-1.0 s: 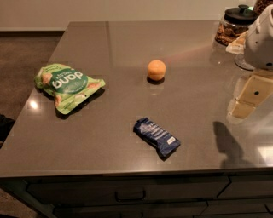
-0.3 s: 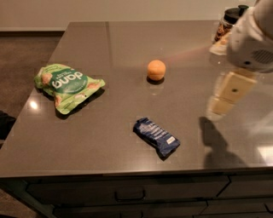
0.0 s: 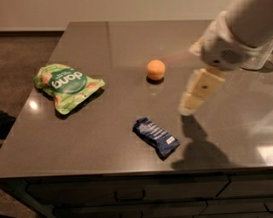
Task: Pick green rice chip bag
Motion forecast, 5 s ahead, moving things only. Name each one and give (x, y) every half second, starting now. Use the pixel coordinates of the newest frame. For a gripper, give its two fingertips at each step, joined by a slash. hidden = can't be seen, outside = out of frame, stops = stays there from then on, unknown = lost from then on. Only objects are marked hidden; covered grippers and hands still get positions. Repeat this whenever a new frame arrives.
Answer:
green rice chip bag: (68, 87) (68, 87) (68, 87) (68, 87) (68, 87) (68, 87) (68, 87) (67, 87) (66, 83) (68, 81) (72, 80)
robot gripper: (184, 112)/(191, 50) (150, 103)/(164, 49) (126, 97)/(143, 49) (107, 94)/(125, 50) (94, 95)/(112, 54) (86, 99)/(102, 60) (81, 103)/(94, 66) (73, 105)/(86, 70) (67, 102)/(76, 78) (71, 97)/(74, 87) (79, 89)/(81, 83)

